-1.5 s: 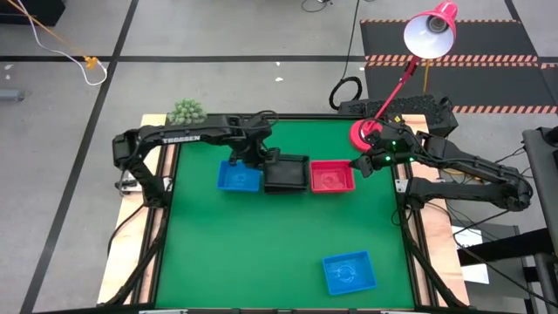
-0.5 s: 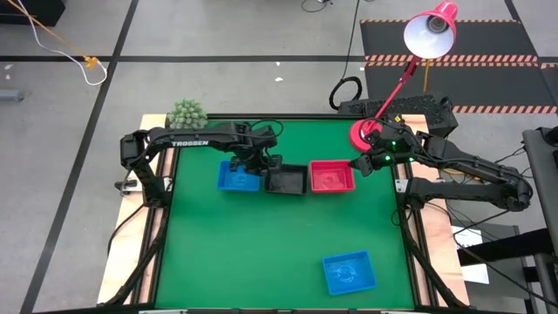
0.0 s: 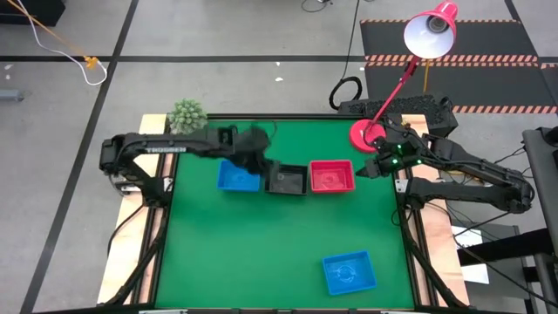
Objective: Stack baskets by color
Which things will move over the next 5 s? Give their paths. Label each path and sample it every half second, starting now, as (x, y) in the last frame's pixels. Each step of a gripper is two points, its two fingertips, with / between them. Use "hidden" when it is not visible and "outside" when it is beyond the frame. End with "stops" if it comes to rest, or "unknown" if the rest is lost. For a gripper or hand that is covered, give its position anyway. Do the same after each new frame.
blue basket: (349, 272) (349, 272) (349, 272) (349, 272) (349, 272) (349, 272) (349, 272) (349, 272) (352, 272) (351, 267) (339, 251)
robot's left gripper: (271, 173)/(275, 174) (295, 219)/(295, 219) (299, 204)/(299, 204) (298, 198)/(298, 198) (298, 195)/(298, 196) (288, 213)/(288, 215) (255, 226)/(256, 228) (254, 227)/(254, 229) (262, 230)/(262, 231) (268, 231)/(269, 232) (287, 225)/(288, 226)
robot's right gripper: (354, 173)/(356, 172) (369, 199)/(370, 198) (366, 216)/(367, 214) (364, 224)/(366, 222) (363, 243)/(366, 241) (367, 263)/(370, 263) (364, 281)/(370, 281) (373, 270)/(380, 268) (368, 271)/(377, 268) (368, 263)/(368, 263) (353, 246)/(353, 246)

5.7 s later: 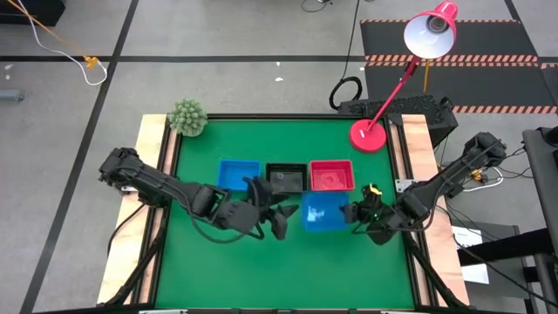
blue basket: (325, 212) (323, 193) (322, 181) (322, 179) (322, 182) (298, 182) (278, 178) (258, 174) (238, 169) stops
robot's left gripper: (290, 195)/(299, 205) (300, 186)/(309, 198) (304, 171)/(313, 181) (305, 167)/(307, 168) (303, 172)/(303, 173) (278, 168)/(278, 168) (229, 165)/(229, 165) (213, 162)/(214, 162) (218, 165)/(218, 165) (219, 166)/(220, 166) (220, 168)/(222, 168)
robot's right gripper: (339, 209)/(339, 209) (337, 192)/(337, 192) (336, 179)/(336, 179) (331, 180)/(333, 180) (326, 185)/(335, 184) (330, 199)/(333, 195) (341, 207)/(339, 200) (344, 213)/(341, 205) (342, 203)/(341, 197) (341, 198)/(341, 192) (341, 198)/(341, 192)

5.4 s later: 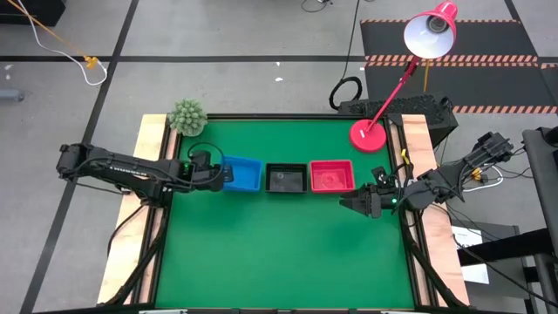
robot's left gripper: (220, 168)/(225, 168) (223, 170)/(225, 171) (217, 171)/(223, 171) (231, 149)/(232, 150) (228, 140)/(229, 141) (228, 140)/(228, 141) (230, 149)/(231, 150) (232, 160)/(233, 161) (235, 175)/(235, 175) (227, 176)/(227, 177) (224, 176)/(224, 177)
robot's right gripper: (341, 198)/(341, 192) (341, 198)/(341, 193) (341, 199)/(341, 193) (347, 202)/(344, 187) (358, 185)/(358, 184) (365, 172)/(365, 172) (362, 175)/(362, 175) (354, 191)/(354, 191) (351, 199)/(351, 199) (349, 201)/(349, 201) (346, 197)/(346, 197)

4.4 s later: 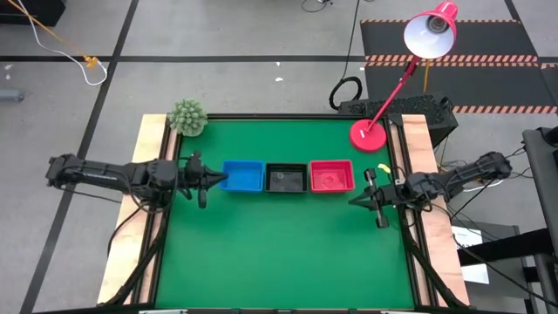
robot's left gripper: (228, 177)/(228, 177) (224, 176)/(224, 177) (224, 177)/(224, 177) (221, 174)/(221, 174) (216, 176)/(216, 176) (211, 177)/(211, 177) (218, 181)/(218, 181) (217, 187)/(217, 187) stops
robot's right gripper: (349, 202)/(349, 202) (346, 197)/(346, 197) (348, 193)/(348, 193) (355, 187)/(355, 187) (351, 192)/(351, 192) stops

